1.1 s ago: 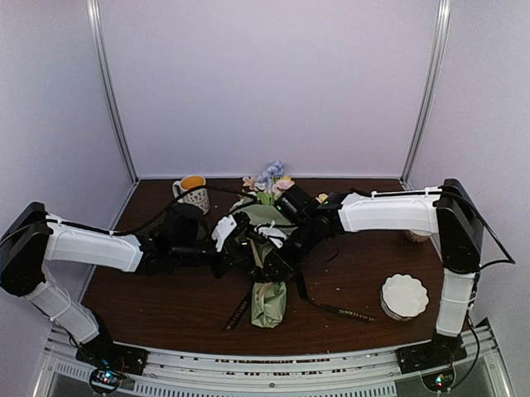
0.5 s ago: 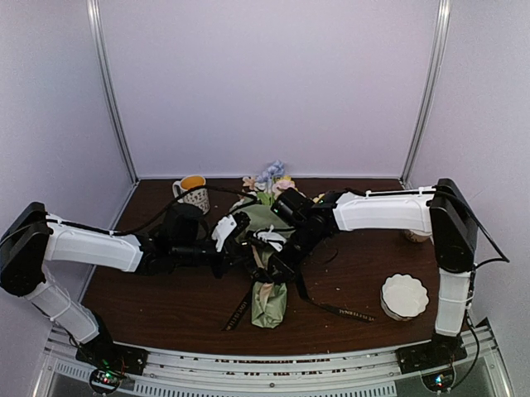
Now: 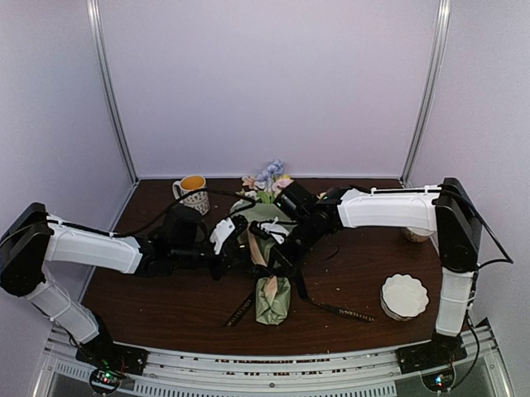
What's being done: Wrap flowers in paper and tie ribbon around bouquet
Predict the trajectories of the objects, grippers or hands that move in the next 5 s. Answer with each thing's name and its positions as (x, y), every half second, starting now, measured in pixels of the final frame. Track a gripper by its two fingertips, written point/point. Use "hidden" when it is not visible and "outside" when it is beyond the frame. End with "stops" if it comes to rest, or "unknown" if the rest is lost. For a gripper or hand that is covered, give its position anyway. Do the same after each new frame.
robot's left gripper: (249, 258)/(249, 258) (248, 258)/(248, 258) (246, 259)/(246, 259) (231, 273)/(231, 273) (214, 277)/(214, 277) (213, 278)/(213, 278) (214, 279)/(214, 279) (210, 275)/(218, 278) (166, 236)/(193, 240) (212, 261)/(222, 271) (237, 285)/(245, 303)
robot's right gripper: (270, 271)/(270, 271) (269, 262)/(269, 261) (285, 254)/(286, 253) (304, 266)/(304, 266) (328, 280)/(328, 280) (335, 280)/(335, 281) (338, 282)/(338, 282) (338, 273)/(347, 275) (368, 213)/(395, 217) (358, 233)/(377, 233) (314, 265)/(332, 259)

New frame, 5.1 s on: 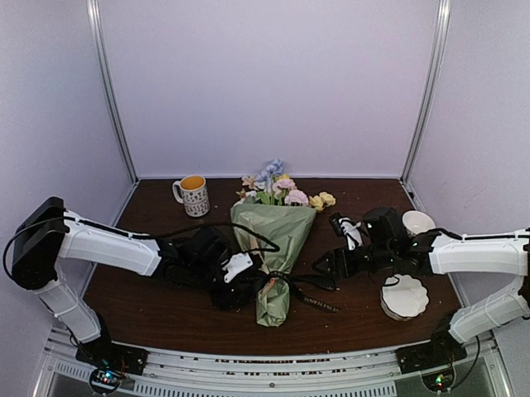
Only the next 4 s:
flower bouquet in green paper: (275, 237) (273, 238) (269, 239) (264, 241) stops
black ribbon with gold lettering: (277, 282) (272, 284) (264, 286) (254, 289) stops
robot's left gripper: (239, 286)/(248, 303) (243, 304)/(243, 304) (215, 314)/(215, 314) (216, 311)/(216, 311) (216, 314)/(216, 314) (192, 324)/(192, 324) (184, 313)/(205, 336) (153, 232)/(182, 235) (98, 227)/(128, 219)
robot's right gripper: (313, 267)/(330, 260) (310, 267)/(328, 261) (310, 267)/(327, 261) (252, 258)/(270, 249) (252, 264)/(269, 257) (252, 246)/(270, 238) (292, 220)/(317, 213) (387, 207)/(414, 215) (409, 220)/(436, 232)

